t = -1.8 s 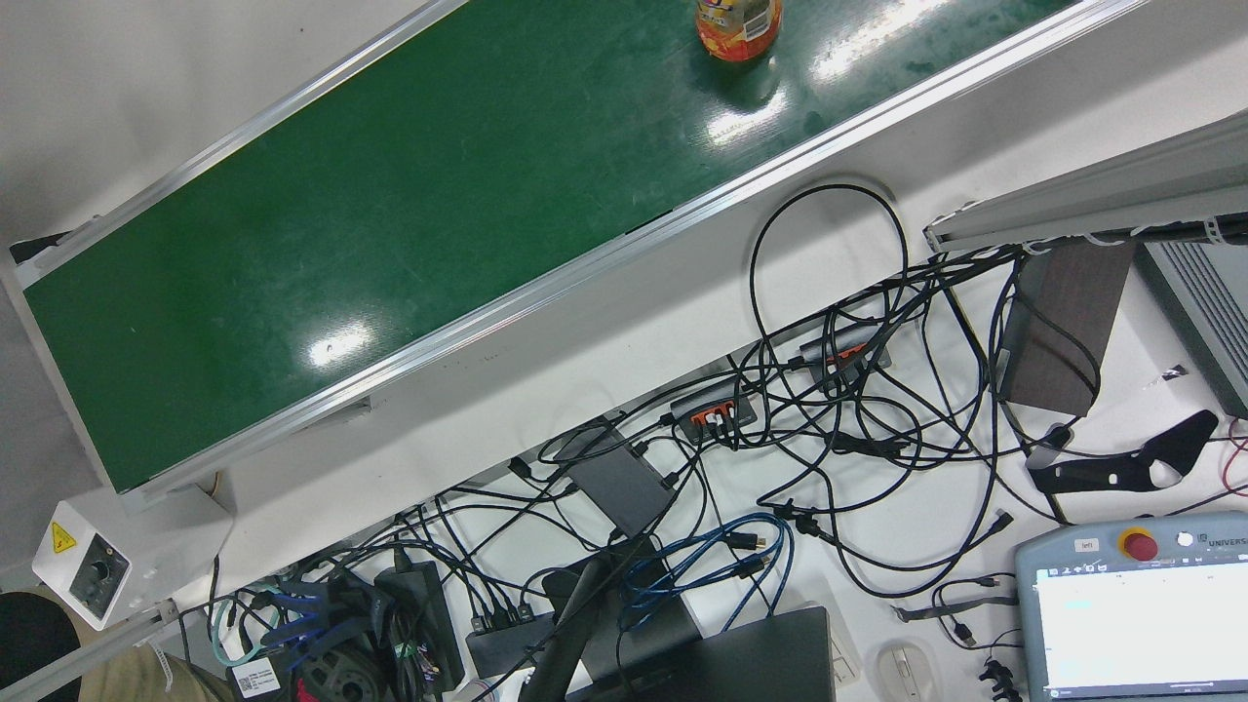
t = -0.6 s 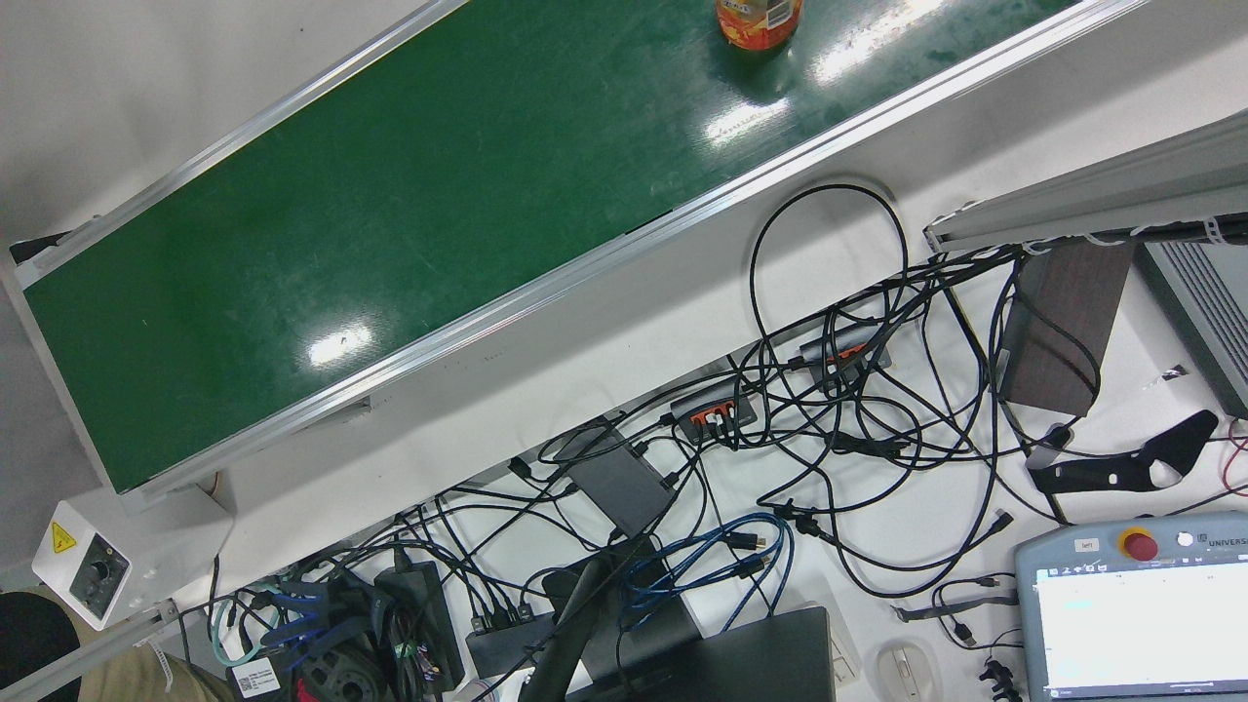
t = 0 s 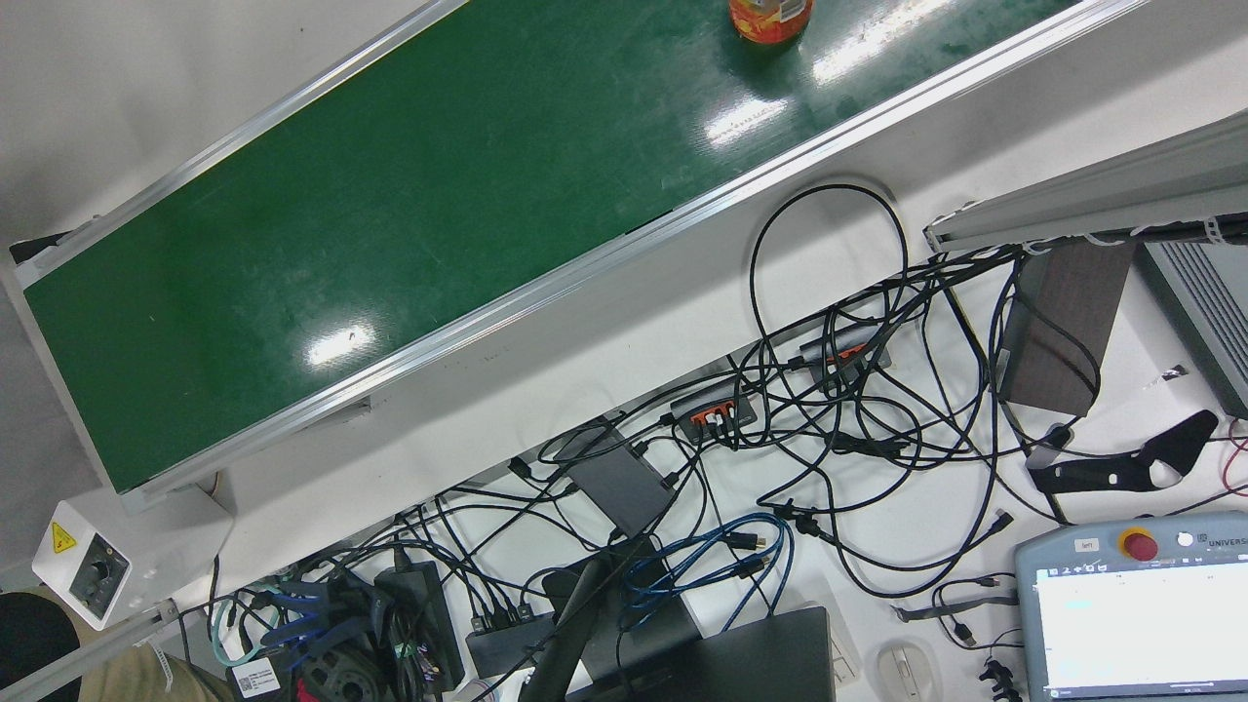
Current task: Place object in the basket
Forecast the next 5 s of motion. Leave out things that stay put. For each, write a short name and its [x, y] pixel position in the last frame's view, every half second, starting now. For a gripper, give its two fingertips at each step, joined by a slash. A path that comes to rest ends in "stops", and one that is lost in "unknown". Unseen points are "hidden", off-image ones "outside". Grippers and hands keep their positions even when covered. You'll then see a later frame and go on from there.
orange drink bottle: [770, 12] [779, 9] [788, 7] [797, 6] [806, 4] [815, 3] [823, 1] [829, 0] hidden hidden hidden

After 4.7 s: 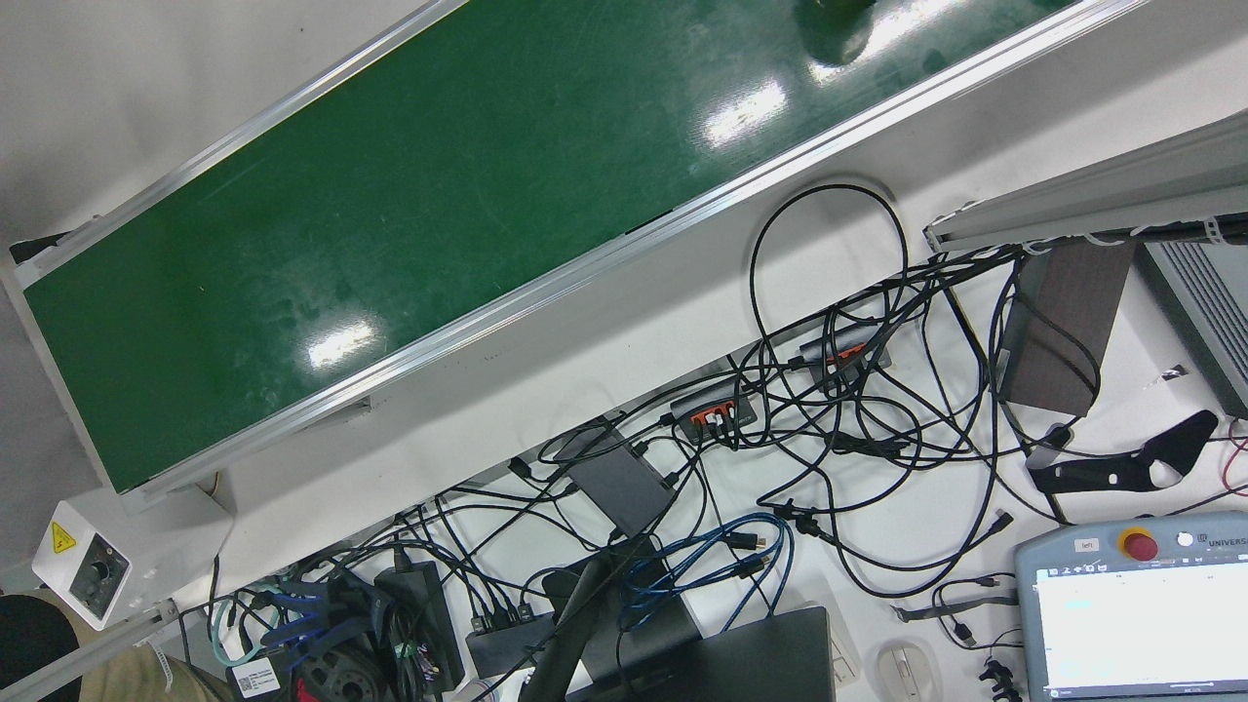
robot gripper: outside outside outside outside outside [1053, 4]/[1090, 4] [1028, 5]/[1067, 5] [983, 6]/[1026, 7] outside outside outside

